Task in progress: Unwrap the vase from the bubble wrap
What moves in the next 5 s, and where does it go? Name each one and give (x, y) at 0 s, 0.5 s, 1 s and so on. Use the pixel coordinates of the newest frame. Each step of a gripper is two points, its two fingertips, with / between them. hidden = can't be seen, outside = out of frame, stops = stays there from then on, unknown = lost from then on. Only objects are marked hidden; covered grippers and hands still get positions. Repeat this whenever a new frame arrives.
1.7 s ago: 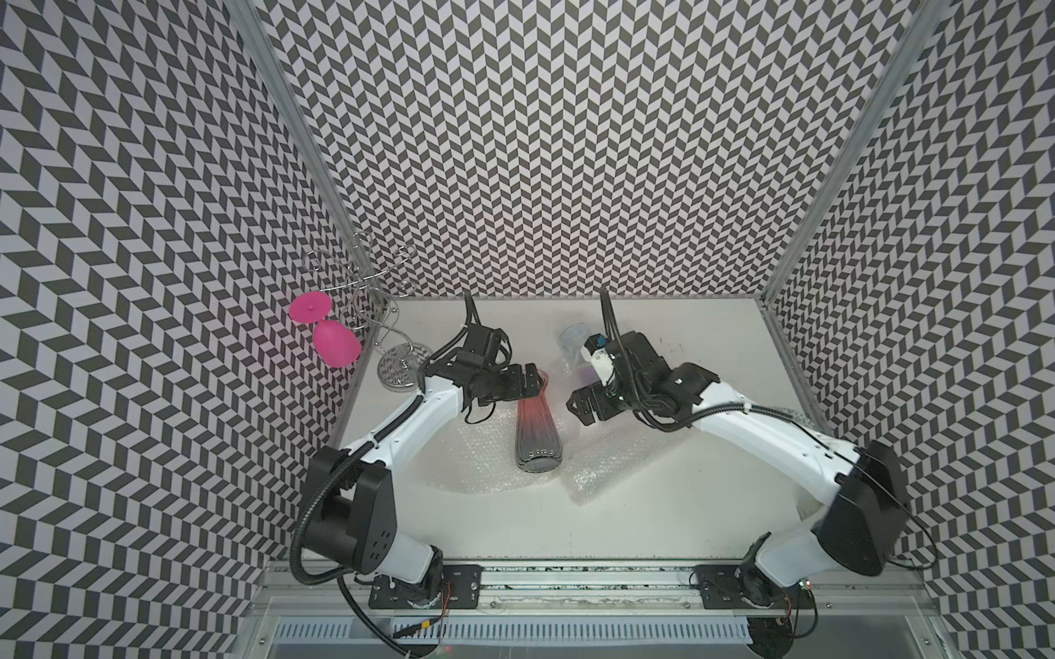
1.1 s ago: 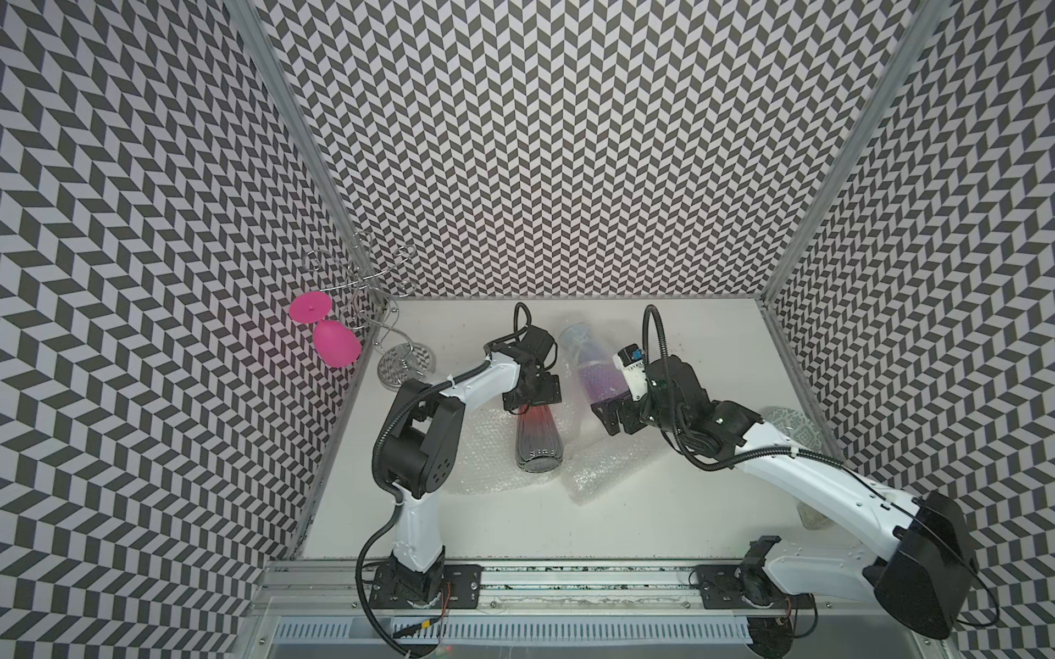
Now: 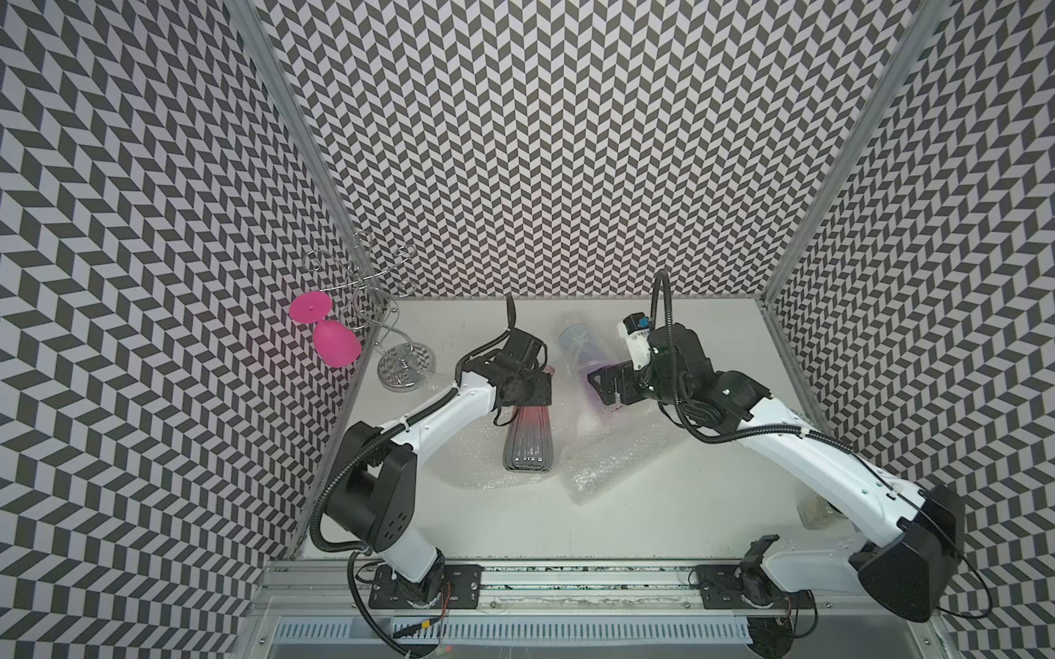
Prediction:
red and grey glass vase: (529, 423) (537, 379) (541, 335) (536, 306) (537, 307) (534, 308) stops
left gripper: (549, 397)/(523, 399) (556, 349)/(535, 349) (560, 305)/(544, 305) (553, 288)/(536, 288) (553, 293)/(536, 293) (551, 299)/(531, 299) (552, 303)/(529, 304) (549, 305)/(530, 311) (551, 306)/(539, 322) (560, 367)/(561, 387) (558, 391)/(562, 409)
right gripper: (588, 377)/(603, 404) (596, 379)/(616, 408) (601, 380)/(626, 411) (599, 379)/(624, 410) (595, 385)/(622, 413) (586, 384)/(615, 412) (591, 380)/(623, 411) (602, 381)/(634, 414) (611, 386)/(637, 420) stops

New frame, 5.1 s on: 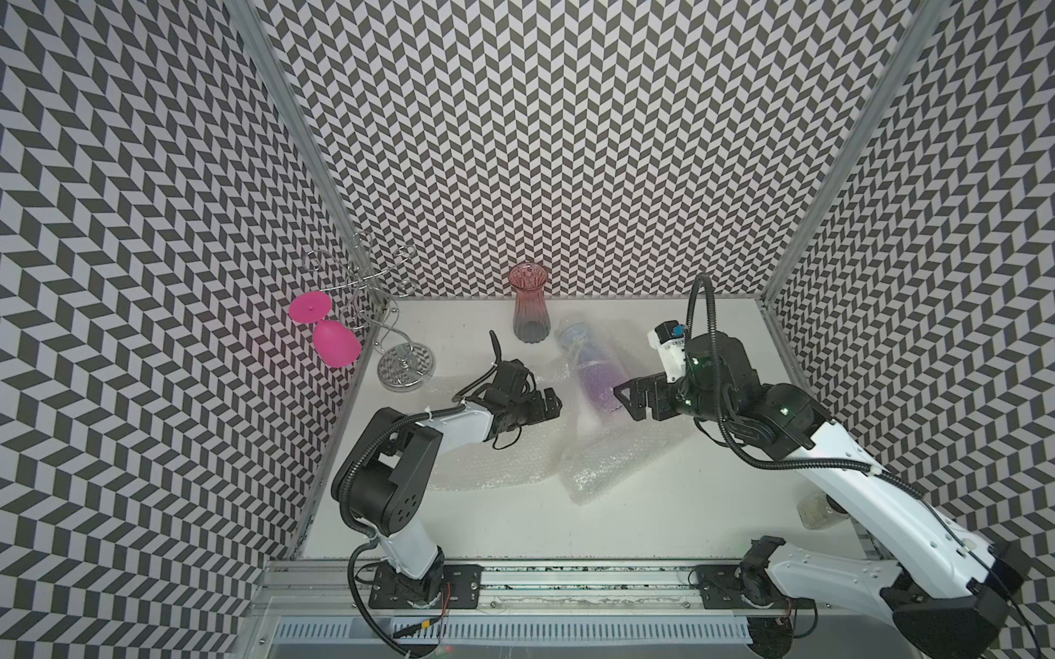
bubble wrap sheet: (495, 432) (463, 442) (432, 447) (431, 452) (429, 457) (416, 459) stops
purple vase in bubble wrap: (593, 366) (593, 366) (593, 366) (593, 366) (593, 366) (593, 366) (593, 366) (603, 364) (627, 359) (642, 359) (652, 362)
left gripper: (557, 394)/(560, 412) (524, 400)/(529, 418) (501, 400)/(505, 419) (515, 417)/(519, 436) (529, 431)/(531, 452) (532, 417)/(532, 441) (558, 383)/(558, 407) (585, 358)/(585, 380) (607, 349)/(607, 370) (615, 348)/(615, 369) (616, 348)/(616, 370)
right gripper: (615, 389)/(635, 420) (608, 390)/(636, 423) (615, 388)/(645, 426) (617, 394)/(646, 431) (618, 399)/(648, 435) (622, 404)/(650, 440) (626, 399)/(651, 434) (635, 396)/(659, 431) (643, 393)/(666, 426) (649, 394)/(671, 428) (652, 400)/(677, 434)

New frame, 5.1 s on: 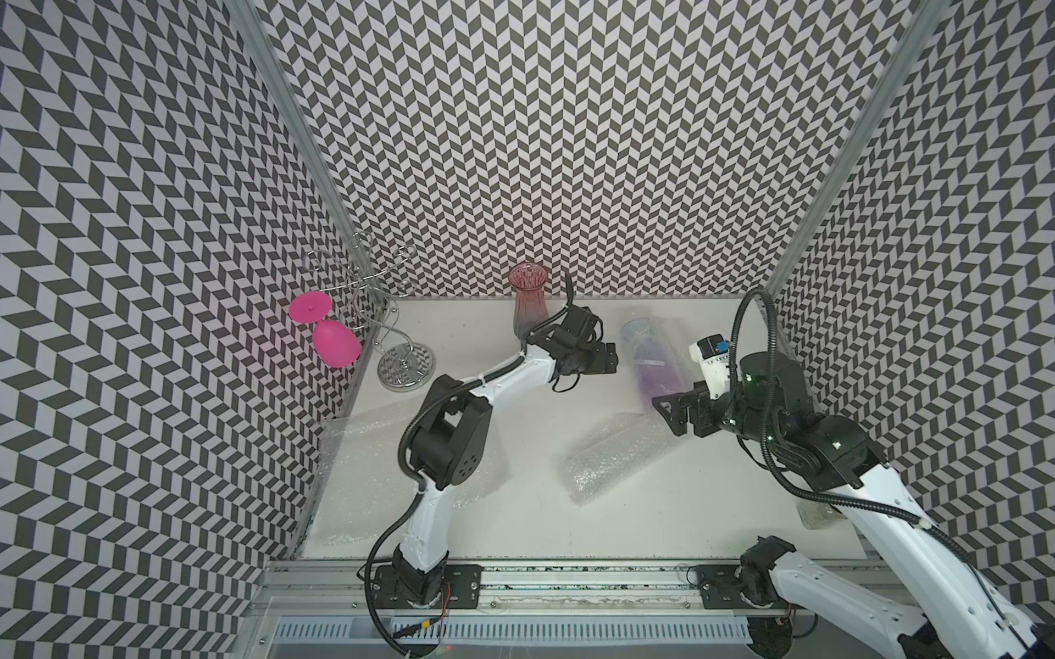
clear glass vase: (623, 453) (623, 453) (623, 453) (618, 451) (588, 458) (569, 459) (563, 458) (560, 453) (563, 451) (568, 451) (579, 448)
bubble wrap sheet: (626, 451) (626, 451) (626, 451) (620, 450) (589, 456) (570, 458) (563, 456) (560, 451) (563, 450) (568, 450) (579, 447)
left gripper: (617, 348)/(617, 371) (598, 404)/(597, 432) (588, 417)/(585, 443) (582, 420)/(577, 445) (571, 441)/(566, 466) (564, 451)/(560, 476) (558, 448)/(554, 473) (551, 428)/(548, 452) (548, 425)/(546, 449) (551, 440)/(548, 465) (561, 436)/(559, 459)
right gripper: (653, 400)/(678, 435) (649, 432)/(676, 463) (628, 465)/(651, 488) (605, 466)/(625, 484) (574, 473)/(593, 489) (558, 476)/(578, 491) (557, 470)/(577, 486) (577, 456)/(593, 475) (589, 440)/(599, 461) (578, 414)/(586, 434) (587, 403)/(596, 422)

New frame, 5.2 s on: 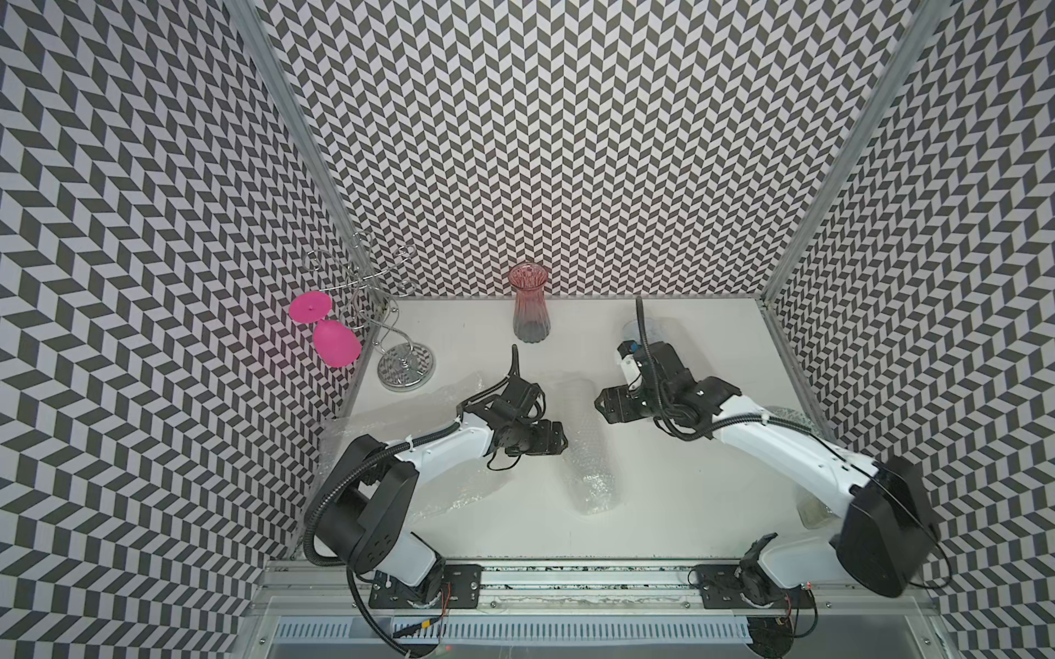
left gripper: (567, 428)/(565, 451) (572, 419)/(569, 442) (576, 423)/(572, 446) (589, 471)/(580, 497) (609, 493)/(596, 520) (620, 491)/(610, 513) (628, 488)/(622, 503) (596, 485)/(589, 502) (564, 495)/(557, 515) (546, 463)/(544, 486) (538, 433)/(539, 458)
right gripper: (595, 402)/(607, 422) (606, 450)/(623, 469) (614, 490)/(636, 508) (612, 491)/(635, 507) (612, 489)/(634, 504) (615, 488)/(635, 504) (618, 488)/(636, 504) (616, 487)/(636, 504) (615, 482)/(638, 500) (598, 454)/(614, 473) (584, 429)/(594, 449)

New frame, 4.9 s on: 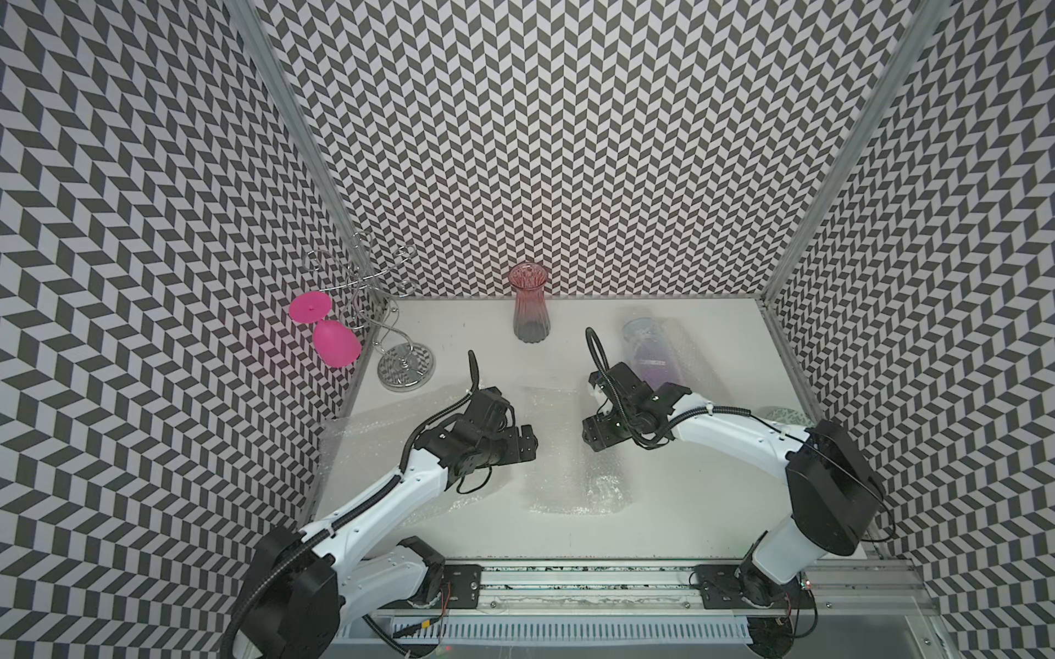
clear glass vase: (600, 446) (598, 446) (598, 445) (575, 443) (553, 441) (564, 441) (569, 440) (569, 440) (575, 442) (590, 446) (592, 448)
bubble wrap sheet: (577, 448) (577, 448) (575, 445) (564, 441) (555, 439) (555, 438) (556, 438) (556, 435) (560, 439) (569, 448) (572, 455)
left gripper: (534, 430)/(536, 456) (551, 442)/(549, 463) (549, 443)/(547, 456) (531, 432)/(529, 444) (515, 428)/(514, 439) (509, 422)/(508, 435) (506, 433)/(506, 444) (505, 430)/(503, 443) (504, 427)/(502, 442) (511, 423)/(509, 442) (536, 423)/(532, 446)
right gripper: (582, 430)/(592, 450) (588, 427)/(600, 446) (600, 427)/(608, 448) (604, 425)/(615, 448) (596, 412)/(611, 436) (575, 418)/(590, 439) (558, 405)/(568, 421) (545, 397)/(552, 414) (548, 399)/(555, 416) (559, 405)/(567, 423) (560, 409)/(569, 427)

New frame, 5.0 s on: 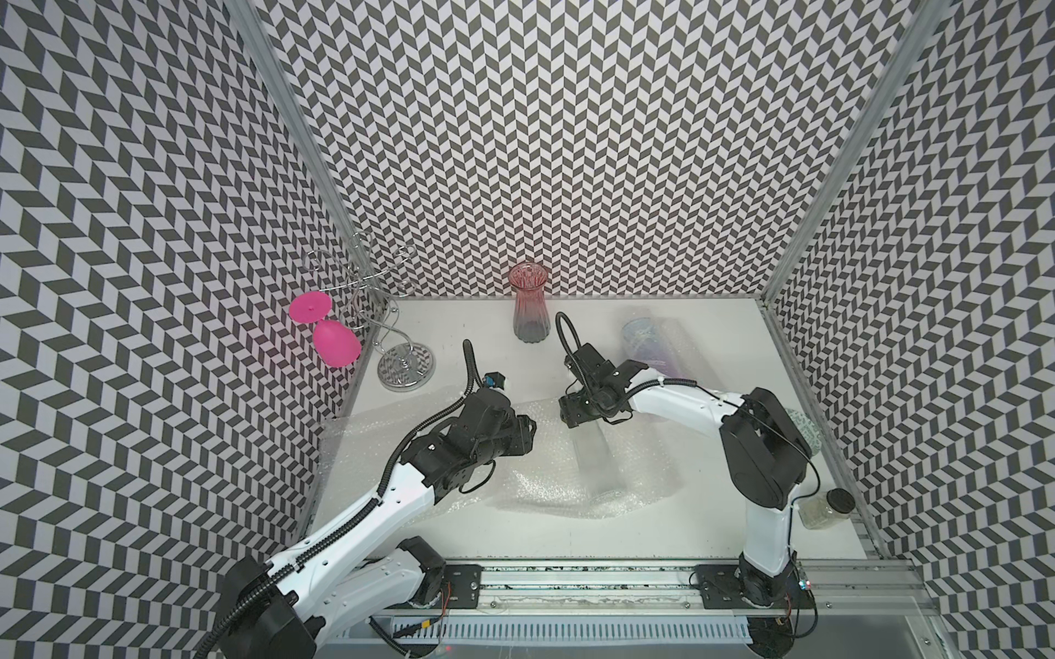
clear glass vase: (592, 448) (588, 443) (586, 437) (584, 434) (584, 432) (583, 438) (582, 443) (582, 443) (584, 437) (586, 402) (579, 339)
bubble wrap sheet: (572, 455) (552, 451) (544, 446) (538, 441) stops
left gripper: (536, 423)/(532, 446) (523, 432)/(521, 451) (526, 436)/(524, 455) (528, 440)/(525, 459) (529, 445)/(526, 463) stops
right gripper: (560, 409)/(569, 427) (557, 400)/(574, 418) (562, 401)/(581, 424) (568, 404)/(589, 431) (572, 406)/(595, 437) (568, 415)/(592, 446) (561, 423)/(585, 455) (560, 422)/(584, 454) (563, 416)/(587, 448) (562, 384)/(585, 414) (559, 320)/(575, 348)

